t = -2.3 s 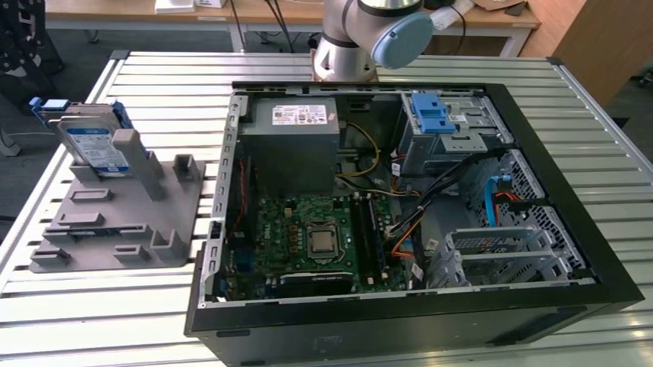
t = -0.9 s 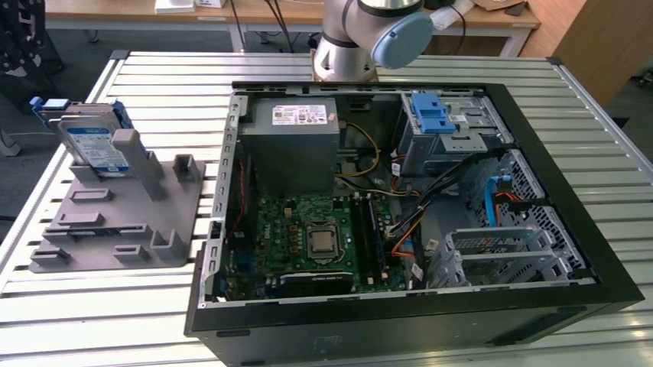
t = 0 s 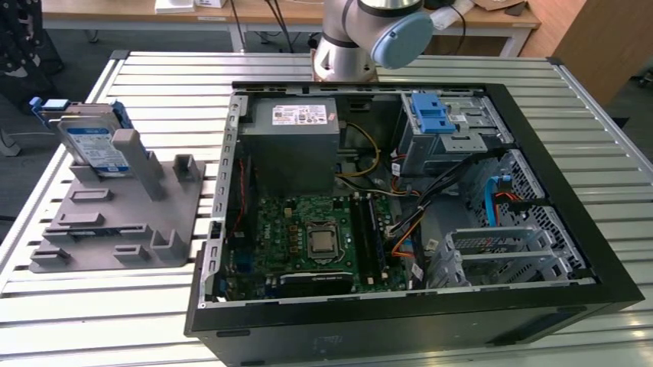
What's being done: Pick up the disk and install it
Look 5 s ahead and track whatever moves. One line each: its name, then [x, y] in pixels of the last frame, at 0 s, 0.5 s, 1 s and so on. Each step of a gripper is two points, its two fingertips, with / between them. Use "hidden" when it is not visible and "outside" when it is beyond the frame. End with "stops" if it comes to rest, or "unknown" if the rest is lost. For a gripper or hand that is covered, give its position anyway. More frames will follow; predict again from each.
gripper: [40, 89]/[40, 90] [40, 90]/[39, 90] [40, 91]/[40, 91] [43, 91]/[41, 93] [48, 86]/[37, 99] [53, 85]/[35, 107] [57, 88]/[38, 112] [57, 88]/[39, 112] [57, 89]/[39, 112] stops

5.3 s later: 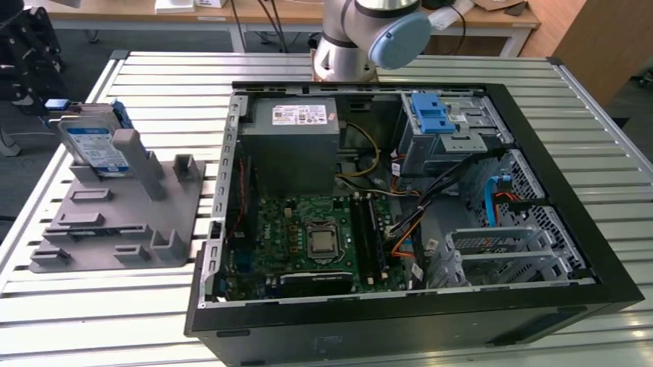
gripper: [60, 93]/[43, 116] [60, 96]/[43, 119] [61, 97]/[44, 120] [61, 97]/[44, 120] [62, 97]/[45, 119] [64, 100]/[47, 122] [66, 105]/[51, 126] [67, 109]/[54, 127] stops

